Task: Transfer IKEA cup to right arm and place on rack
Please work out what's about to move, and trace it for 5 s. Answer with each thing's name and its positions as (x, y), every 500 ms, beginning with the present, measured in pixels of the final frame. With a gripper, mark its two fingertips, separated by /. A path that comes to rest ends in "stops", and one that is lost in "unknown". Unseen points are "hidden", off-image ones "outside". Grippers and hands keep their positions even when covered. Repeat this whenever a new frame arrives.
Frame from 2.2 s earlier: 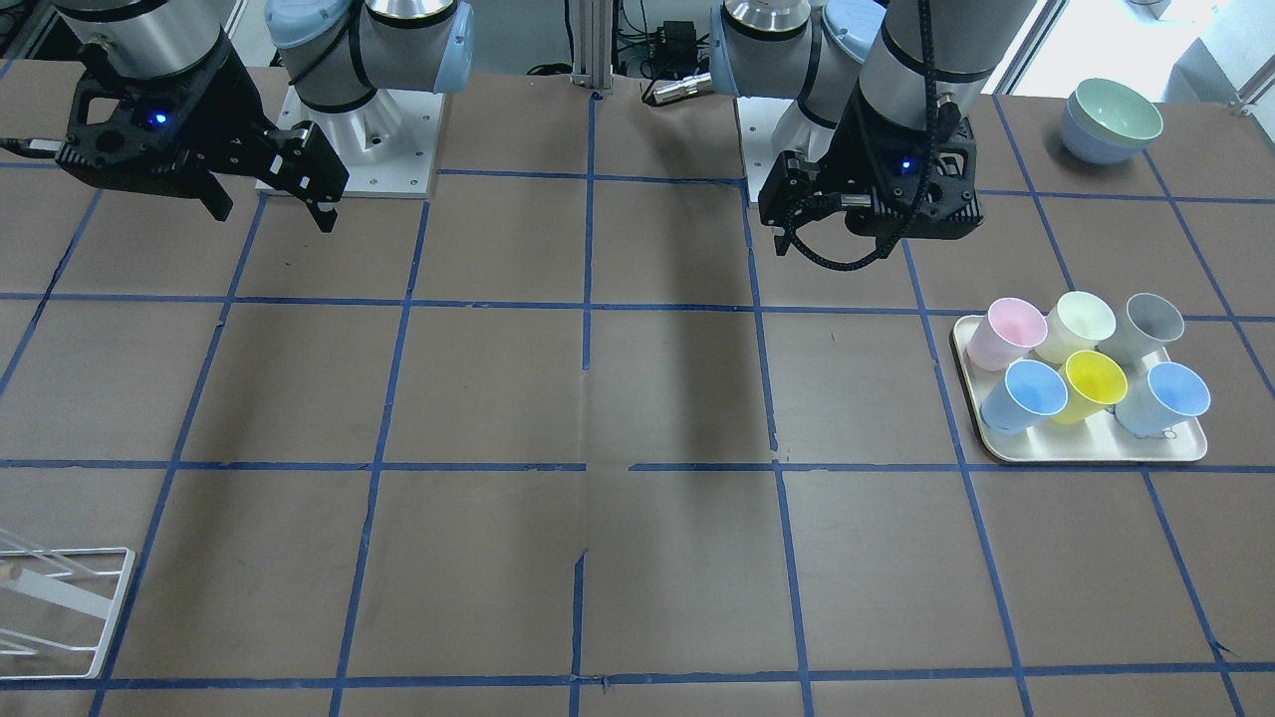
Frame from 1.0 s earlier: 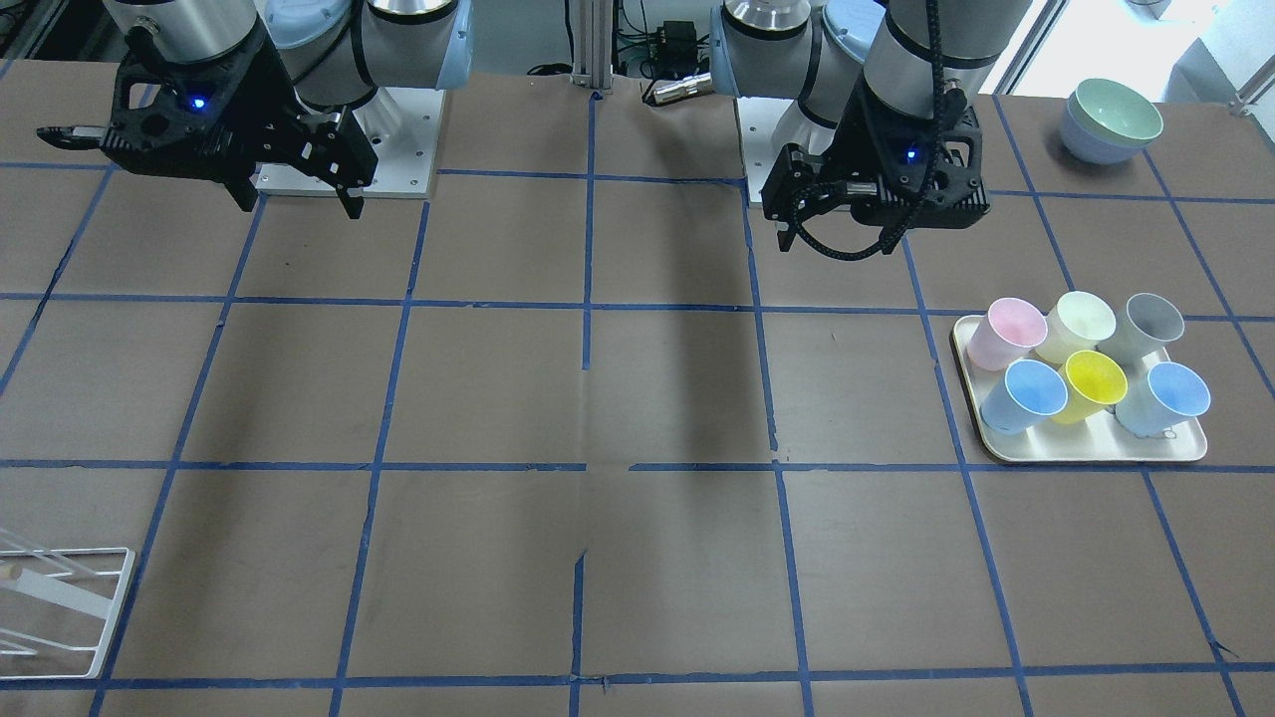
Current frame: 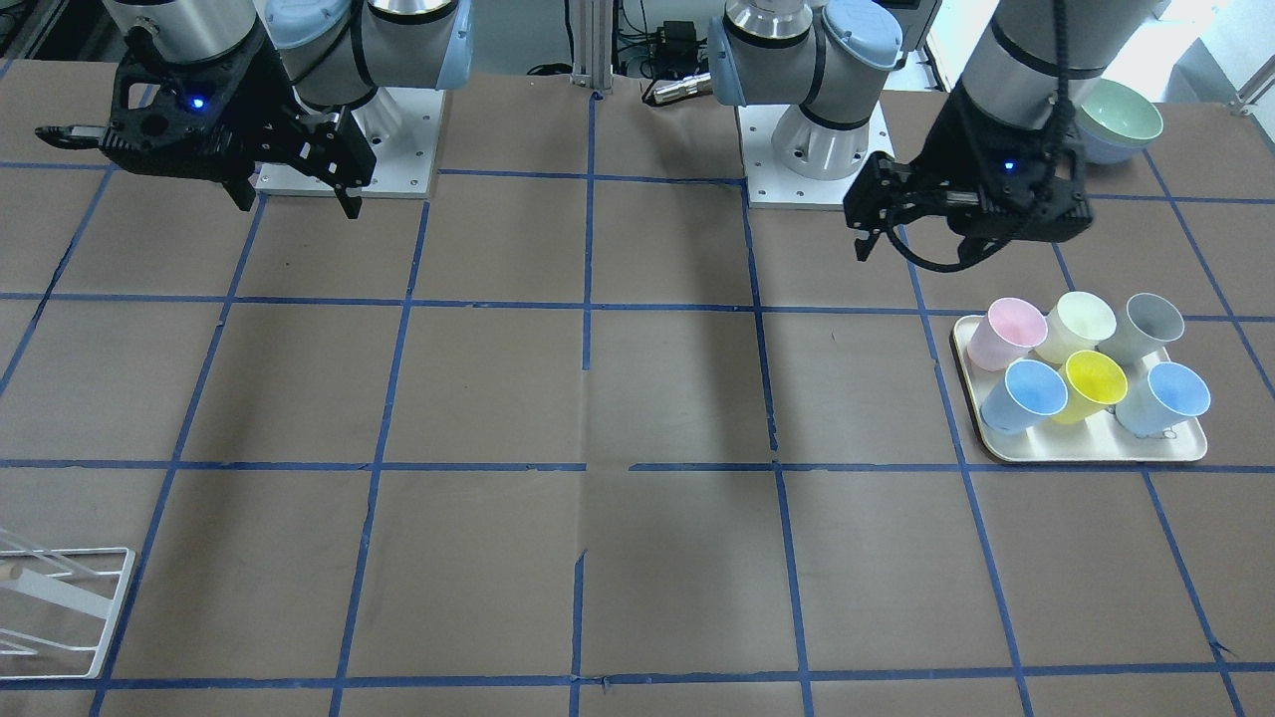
grey plastic cup: (1144, 331) (1144, 331) (1144, 331) (1144, 331) (1144, 331) (1144, 331) (1144, 331) (1145, 330) (1153, 328) (1161, 325) (1164, 310)
robot's left gripper: (958, 261)/(864, 255) (1112, 281)/(1022, 264) (1204, 301)/(1124, 281) (1242, 306)/(1174, 287) (1237, 320)/(1175, 305) (1221, 333)/(1163, 320) (1225, 336)/(1167, 324) (1209, 339)/(1159, 328) (1184, 338)/(1175, 336) (1192, 326)/(1189, 326) (1233, 297)/(1231, 296)
robot's right gripper: (352, 213)/(255, 206) (346, 184)/(248, 176) (349, 173)/(251, 166) (349, 168)/(251, 161) (350, 167)/(252, 160) (349, 171)/(252, 164) stops

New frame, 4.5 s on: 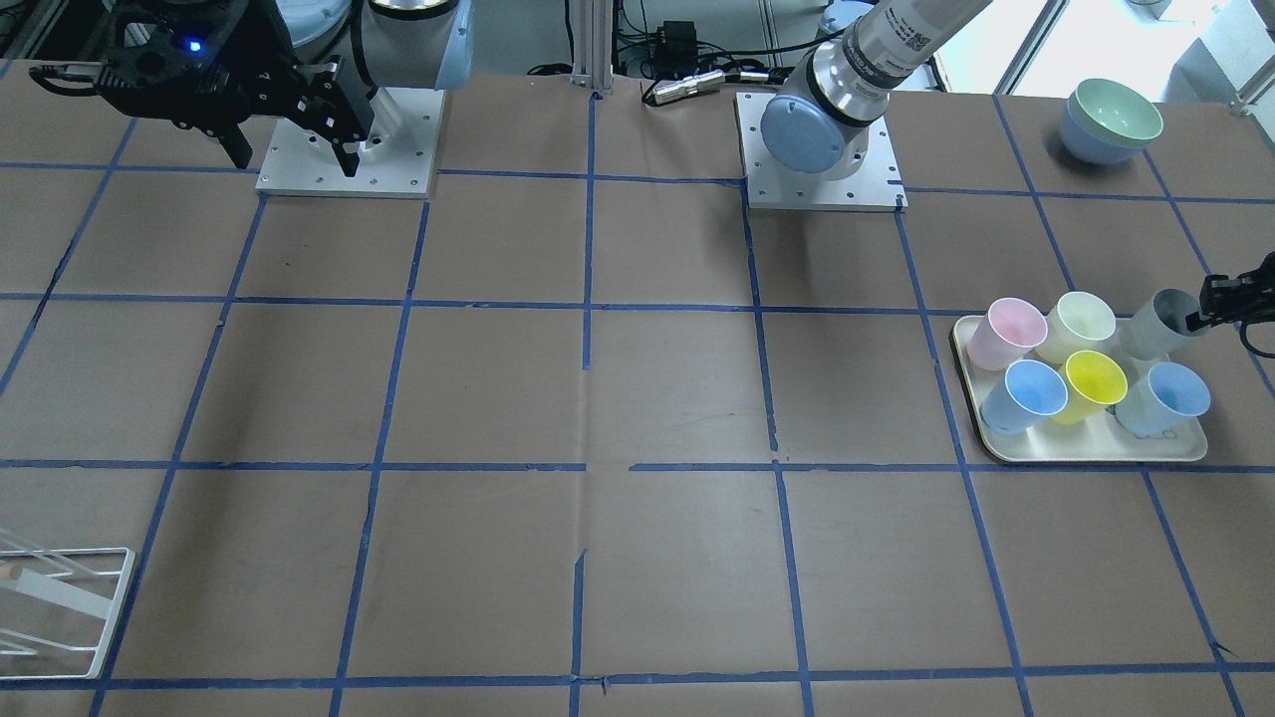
grey plastic cup: (1161, 325) (1165, 309) (1156, 294) (995, 278) (812, 234) (692, 194) (588, 153) (518, 110) (500, 102) (494, 101) (490, 101)
robot's left gripper: (1194, 325)/(1191, 324) (1237, 294)/(1235, 294) (1193, 302)/(1191, 301) (1027, 300)/(1026, 298) (835, 266)/(835, 263) (682, 217)/(682, 213) (589, 178)/(588, 175) (550, 153)/(550, 149) (529, 144)/(529, 140) stops
robot's right gripper: (349, 173)/(251, 165) (347, 180)/(252, 172) (365, 184)/(271, 179) (447, 165)/(365, 185) (459, 150)/(407, 197) (447, 143)/(437, 207) (440, 119)/(451, 192) (438, 105)/(460, 175) (443, 89)/(471, 159) (449, 93)/(476, 153) (463, 97)/(483, 139)

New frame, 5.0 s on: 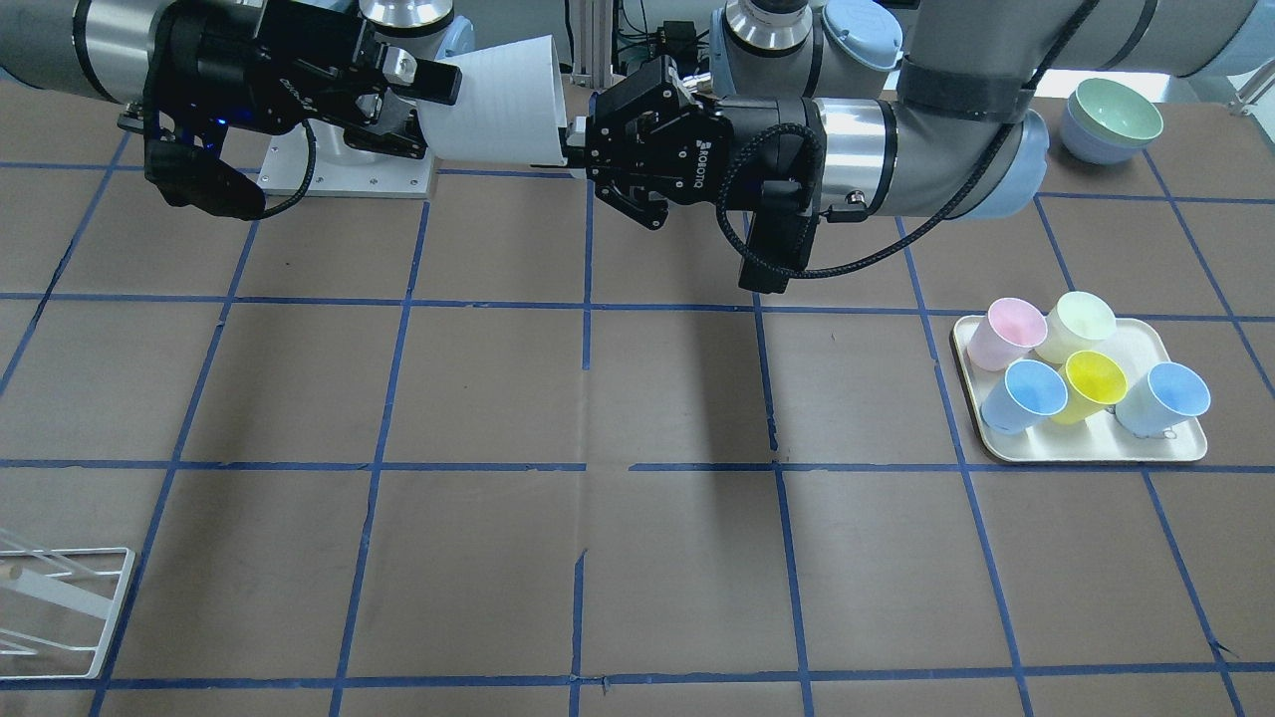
grey plastic cup: (490, 102) (490, 96) (473, 102) (415, 132) (350, 189) (310, 259) (245, 305) (160, 342) (76, 379) (32, 407) (4, 434)
robot's left gripper: (527, 146)/(526, 143) (527, 148)/(526, 143) (539, 175)/(530, 108) (555, 175)/(543, 79) (603, 174)/(573, 75) (706, 241)/(646, 172) (825, 287)/(740, 258) (914, 317)/(815, 313) (944, 340)/(844, 346) (933, 318)/(835, 324) (925, 296)/(828, 301)
robot's right gripper: (461, 97)/(482, 141) (467, 85)/(486, 126) (454, 84)/(476, 127) (371, 109)/(406, 151) (322, 178)/(338, 206) (301, 244)/(284, 258) (243, 300)/(204, 303) (162, 314)/(102, 319) (87, 362)/(16, 367) (14, 394)/outside outside

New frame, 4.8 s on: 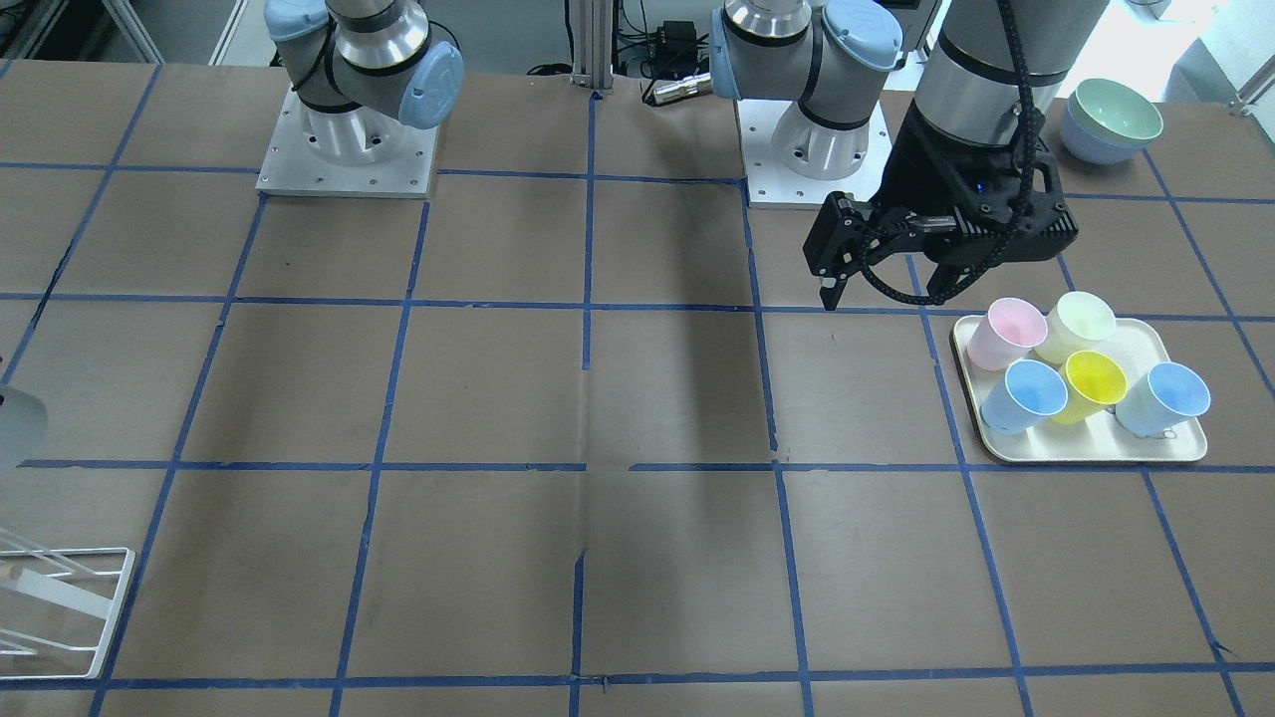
grey plastic cup: (4, 424) (3, 451) (2, 477) (4, 497) (9, 509) (13, 518) (17, 519) stops
robot's right gripper: outside outside outside outside (1, 497)/outside (23, 503)/outside (35, 505)/outside (25, 473)/outside (70, 368)/outside (174, 297)/(68, 299) (305, 250)/(201, 249)

